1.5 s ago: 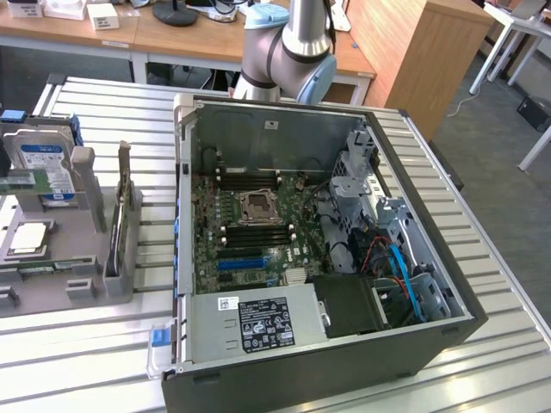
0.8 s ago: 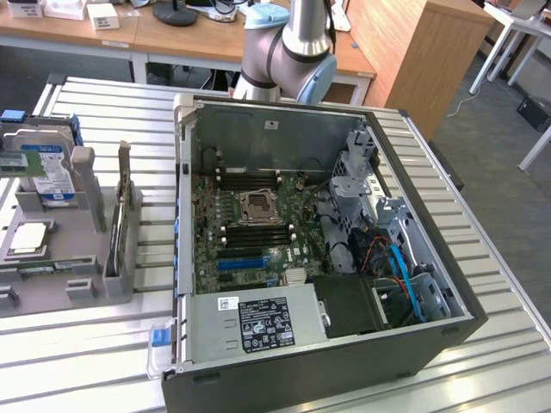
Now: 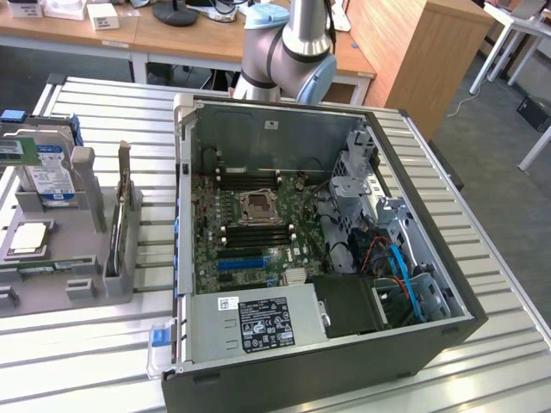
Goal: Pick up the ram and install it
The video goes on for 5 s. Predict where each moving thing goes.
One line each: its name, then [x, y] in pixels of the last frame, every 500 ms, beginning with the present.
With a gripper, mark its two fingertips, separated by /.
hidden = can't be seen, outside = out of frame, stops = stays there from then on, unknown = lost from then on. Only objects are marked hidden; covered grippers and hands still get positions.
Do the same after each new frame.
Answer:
green RAM stick: [9, 151] [13, 152] [17, 152] [21, 152] [26, 152] [39, 153] [57, 153] [82, 154] [101, 155] [121, 155] [142, 156]
black robot gripper: outside outside outside [14, 147]/[17, 141] [30, 147]/[33, 142] [53, 148]/[56, 143] [77, 148]/[80, 143] [103, 149]/[105, 144] [122, 149]/[123, 144] [142, 150]/[143, 145] [162, 151]/[163, 145]

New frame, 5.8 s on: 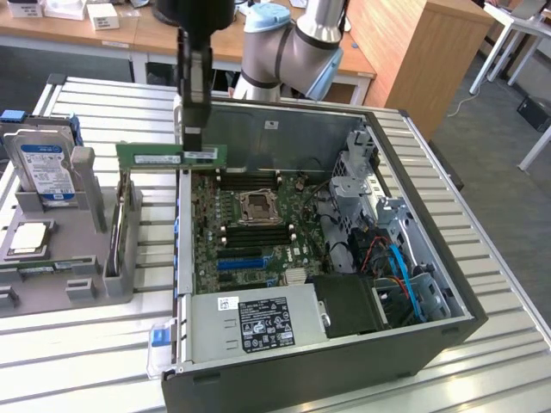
green RAM stick: [172, 157] [191, 157] [208, 158] [221, 158] [234, 159] [248, 159] [261, 160] [269, 160] [276, 160] stops
black robot gripper: [192, 152]/[193, 147] [211, 153]/[212, 148] [228, 153]/[229, 148] [241, 154]/[242, 149] [254, 154]/[254, 149] [268, 154]/[267, 149] [281, 155]/[280, 150] [290, 155]/[289, 150] [297, 156]/[296, 150] stops

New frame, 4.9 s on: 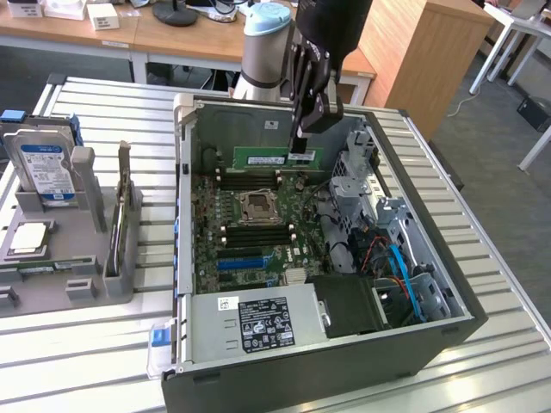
green RAM stick: [277, 158] [276, 154] [275, 150] [273, 146] [272, 142] [271, 140] [270, 138] [269, 138] [268, 146] [268, 151] [269, 152]
black robot gripper: [298, 154]/[297, 149] [296, 150]/[295, 145] [294, 146]/[293, 141] [292, 142]/[292, 137] [291, 139]/[290, 134] [290, 136]/[289, 131] [289, 135]/[288, 130] [288, 135]/[288, 130] [287, 143]/[286, 137] [286, 148]/[285, 142] [287, 149]/[286, 144]

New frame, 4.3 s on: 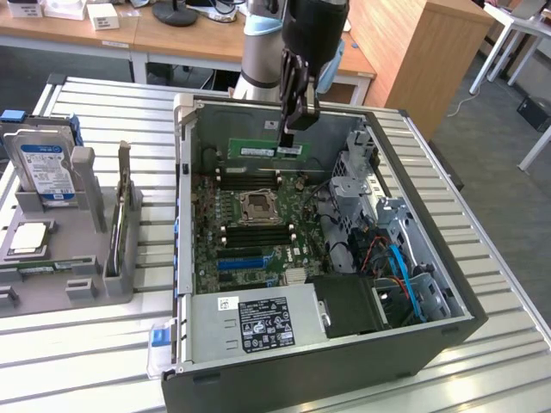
green RAM stick: [268, 151] [269, 152] [270, 153] [271, 154] [272, 155] [273, 156] [272, 159] [272, 160] stops
black robot gripper: [286, 147]/[285, 142] [287, 148]/[286, 143] [288, 150]/[287, 144] [289, 151]/[288, 146] [290, 152]/[289, 147] [292, 154]/[291, 149] [290, 157]/[290, 152] [290, 158]/[289, 153] stops

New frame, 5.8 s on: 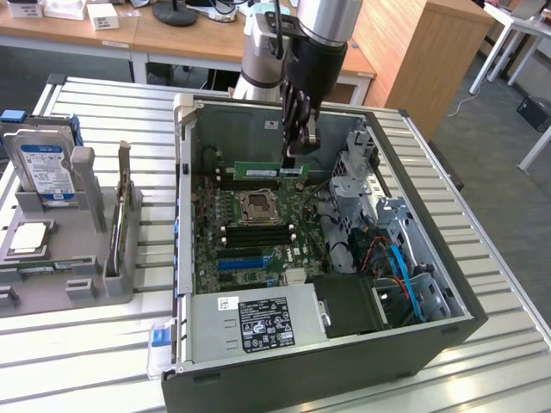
green RAM stick: [270, 171] [269, 176] [268, 181] [268, 185] [267, 189] [266, 194] [266, 196] [266, 199] [266, 201] [266, 204] [265, 206]
black robot gripper: [288, 169]/[288, 163] [287, 173]/[286, 168] [285, 178]/[285, 173] [285, 183]/[284, 178] [284, 187]/[283, 182] [283, 192]/[282, 187] [282, 195]/[281, 189] [281, 197]/[280, 192] [281, 199]/[280, 194] [280, 202]/[279, 197] [280, 204]/[279, 199]

